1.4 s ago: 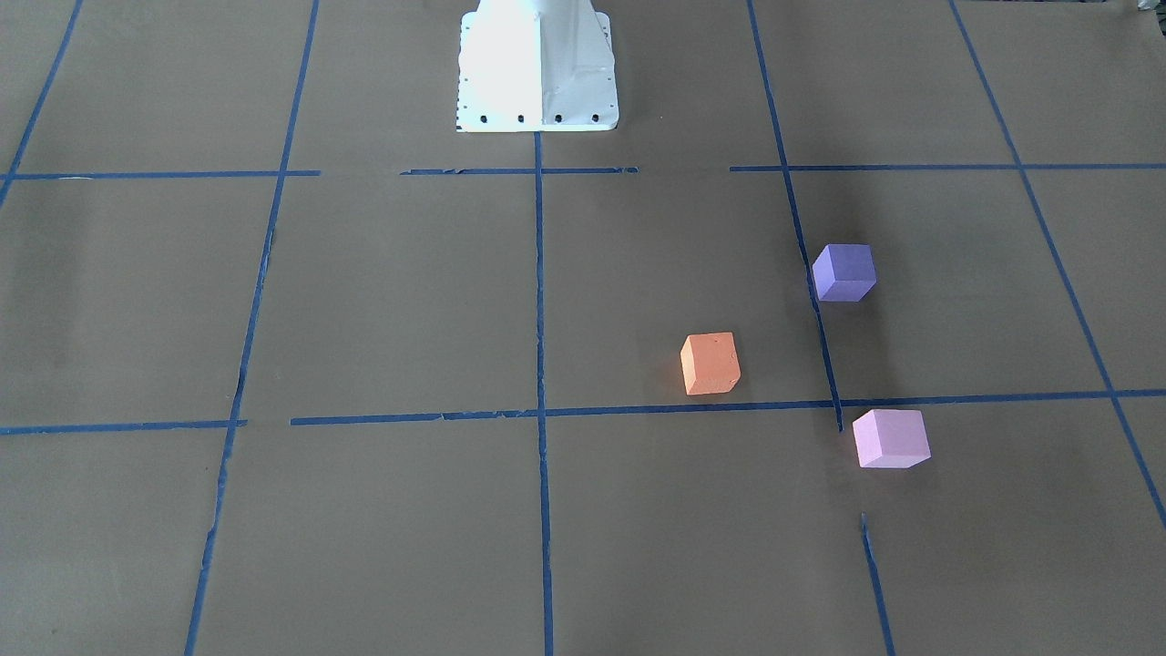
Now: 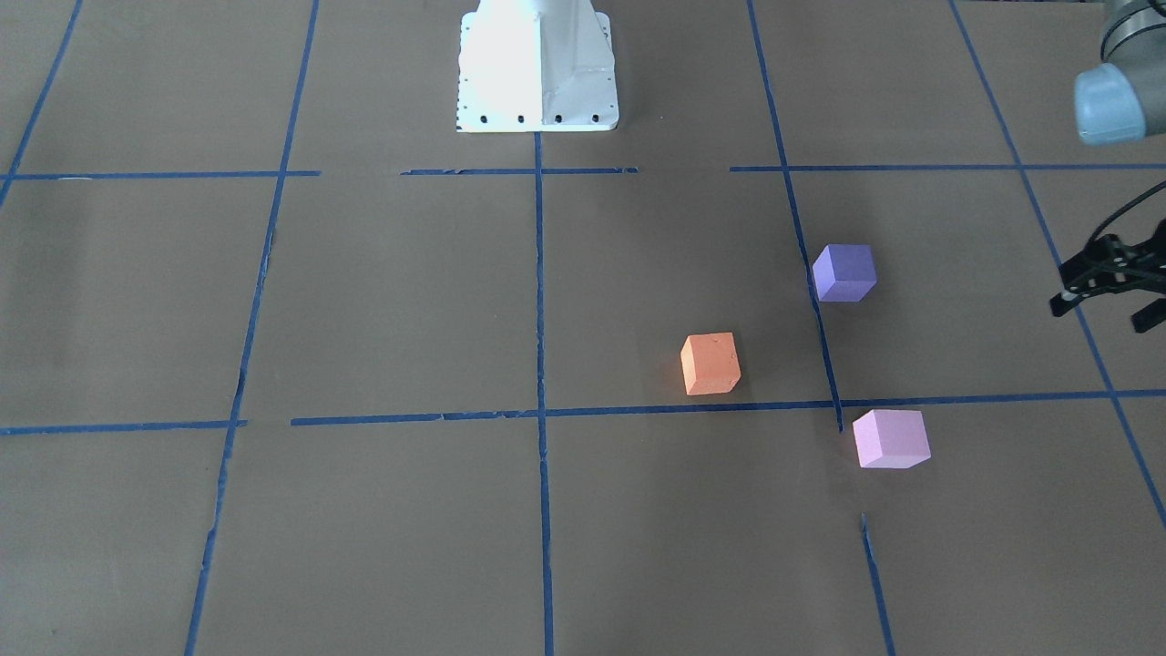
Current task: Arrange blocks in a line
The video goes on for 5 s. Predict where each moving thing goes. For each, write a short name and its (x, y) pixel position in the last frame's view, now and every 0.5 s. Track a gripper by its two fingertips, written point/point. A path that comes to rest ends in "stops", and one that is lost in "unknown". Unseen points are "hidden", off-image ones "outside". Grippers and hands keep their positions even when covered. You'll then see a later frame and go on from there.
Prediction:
orange block: (711, 363) (711, 363) (711, 363) (711, 363) (740, 359) (801, 352) (860, 344) stops
robot's left gripper: (1131, 328)/(1055, 312) (864, 344)/(795, 336) (743, 340)/(679, 342) (746, 356)/(683, 363) (738, 366)/(677, 371) (757, 371)/(718, 374) (875, 350)/(837, 351) (880, 351)/(843, 350) (901, 348)/(841, 347) (1062, 348)/(987, 341) outside

